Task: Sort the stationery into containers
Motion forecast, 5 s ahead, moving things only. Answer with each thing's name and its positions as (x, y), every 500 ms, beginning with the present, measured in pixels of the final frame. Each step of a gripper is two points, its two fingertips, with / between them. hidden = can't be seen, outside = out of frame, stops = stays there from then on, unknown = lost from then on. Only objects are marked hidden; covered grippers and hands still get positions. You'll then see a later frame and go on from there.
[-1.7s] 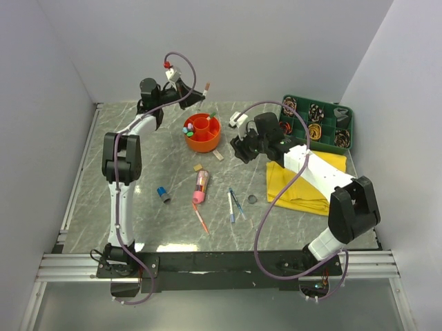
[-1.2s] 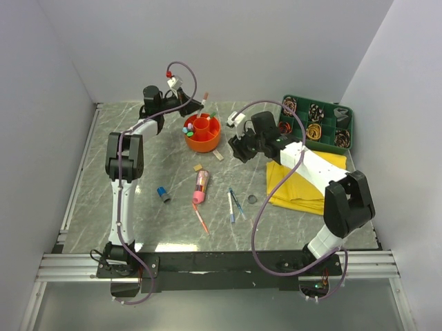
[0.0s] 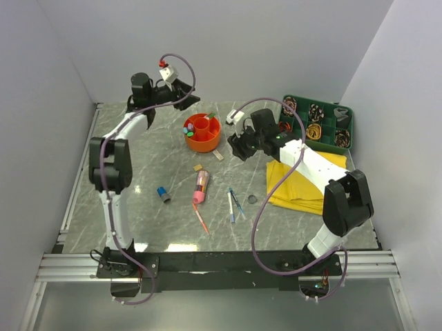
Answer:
blue-capped white marker: (231, 208) (231, 208) (231, 208) hidden hidden hidden hidden (189, 109) (195, 87) (200, 86) (201, 95)
blue pen: (236, 202) (236, 202) hidden hidden hidden hidden (254, 202) stops
robot's left gripper: (195, 90)/(200, 99) (175, 122)/(182, 135) (141, 138)/(156, 149) (129, 152)/(148, 164) (128, 158)/(147, 169) (125, 159)/(145, 168) (126, 159)/(145, 167) (129, 150)/(146, 158) (129, 151)/(144, 158) (119, 154)/(135, 158) (117, 152)/(133, 155)
robot's right gripper: (234, 153)/(240, 145) (235, 163)/(235, 152) (239, 205)/(228, 198) (230, 216)/(222, 214) (233, 215)/(225, 213) (234, 216)/(226, 214) (220, 212)/(220, 212) (178, 124)/(178, 124) (194, 76)/(194, 76) (199, 78)/(199, 78) (200, 90)/(200, 90)

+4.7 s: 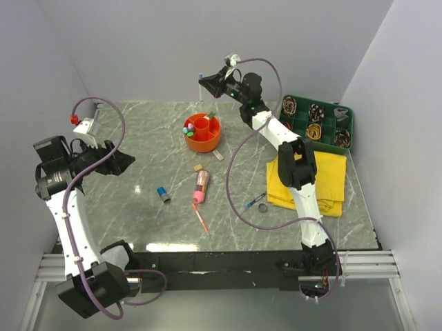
blue-capped white marker: (201, 88) (202, 100) (199, 105) (200, 114) hidden (208, 116) stops
robot's left gripper: (118, 154)/(134, 157) (117, 151)/(133, 155) (117, 151)/(133, 155) (117, 148)/(132, 152) (118, 150)/(134, 154) (118, 150)/(135, 155) (124, 161)/(141, 163) (127, 161)/(145, 161) (116, 152)/(135, 151) (114, 157)/(135, 156) (113, 158)/(133, 157)
robot's right gripper: (199, 81)/(199, 81) (200, 94)/(200, 94) (198, 99)/(198, 99) (199, 108)/(203, 106) (200, 113)/(206, 111) (207, 106)/(213, 102) (224, 148)/(230, 143) (212, 187)/(208, 172) (204, 205)/(191, 196) (203, 202)/(190, 196) (202, 199)/(192, 195)

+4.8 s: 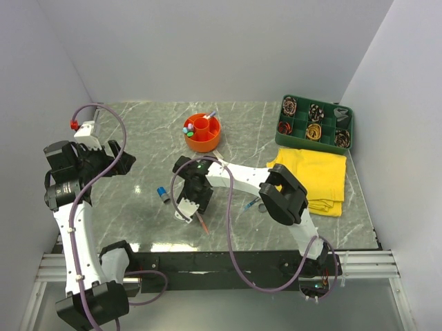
pink-capped clear tube: hidden hidden (198, 159) (197, 127) (197, 111) (199, 118) stops
robot's left gripper: (114, 158)/(134, 157) (113, 158)/(133, 157) (113, 156)/(133, 154) (111, 153)/(130, 150) (110, 153)/(129, 150) (110, 156)/(129, 152) (108, 156)/(128, 152) (109, 158)/(129, 154) (111, 158)/(130, 154) (123, 168)/(142, 161) (138, 146)/(156, 146)
robot's right gripper: (202, 200)/(190, 194) (201, 199)/(191, 194) (196, 169)/(190, 160) (194, 119)/(194, 107) (198, 116)/(200, 105) (200, 118)/(203, 107) (202, 125)/(204, 116) (196, 114)/(201, 101) (198, 119)/(206, 106) (221, 140)/(232, 128) (244, 169)/(253, 160)

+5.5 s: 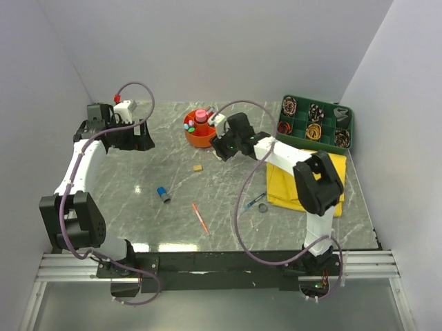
robot's left gripper: (135, 144)/(154, 145) (128, 141)/(148, 141) (128, 137)/(148, 137) (128, 137)/(148, 136) (130, 135)/(149, 135) (129, 134)/(149, 134) (127, 140)/(147, 139) (127, 140)/(146, 139) (127, 140)/(146, 139) (126, 137)/(145, 136) (124, 141)/(143, 140)
robot's right gripper: (217, 155)/(225, 146) (210, 155)/(218, 147) (215, 159)/(222, 152) (219, 160)/(221, 158) (227, 158)/(229, 155) (218, 134)/(220, 132) (219, 129)/(221, 126) (216, 121)/(218, 119) (214, 126)/(220, 120) (201, 161)/(199, 149) (201, 172)/(197, 161)

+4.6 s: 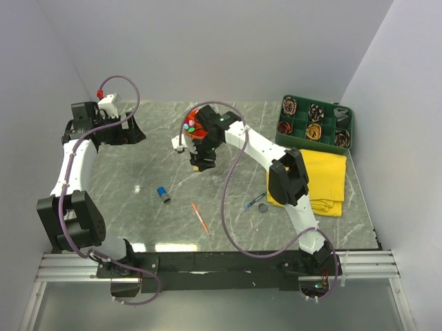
small tan eraser: (198, 168) hidden hidden (196, 167) (196, 166) hidden (194, 167) (192, 142) (209, 107) (210, 113) (211, 117)
robot's left gripper: (125, 137)/(145, 136) (124, 143)/(143, 141) (125, 143)/(144, 142) (125, 144)/(144, 142) (125, 144)/(144, 142) (125, 151)/(143, 148) (126, 151)/(144, 149) (125, 140)/(142, 136) (123, 133)/(141, 130) stops
robot's right gripper: (200, 171)/(196, 159) (201, 173)/(197, 162) (198, 171)/(195, 164) (198, 171)/(198, 171) (196, 166)/(194, 159) (199, 172)/(196, 164) (197, 167)/(197, 166) (196, 148)/(195, 147) (211, 107)/(212, 104) (214, 115)/(215, 113) (215, 120)/(216, 117)

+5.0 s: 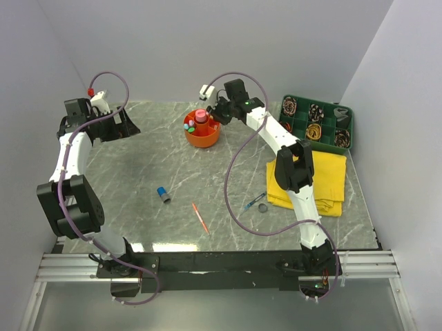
blue pen: (254, 202) (254, 202) (254, 202) (254, 202) (254, 202) (254, 202) (254, 202) (254, 202) (254, 202) hidden (219, 121)
robot's left gripper: (122, 134)/(140, 131) (122, 135)/(140, 131) (124, 139)/(142, 135) (164, 152)/(179, 162) (184, 166)/(198, 179) (169, 155)/(187, 165) (139, 146)/(160, 151) (135, 146)/(157, 149) (136, 147)/(157, 148) (135, 145)/(156, 147) (132, 145)/(153, 146)
robot's right gripper: (215, 120)/(216, 117) (213, 123)/(217, 116) (217, 130)/(222, 122) (243, 165)/(245, 156) (254, 186)/(258, 180) (249, 193)/(249, 186) (245, 212)/(242, 205) (245, 211)/(241, 205) (244, 209)/(244, 209) (210, 154)/(210, 154) (207, 110)/(207, 110)

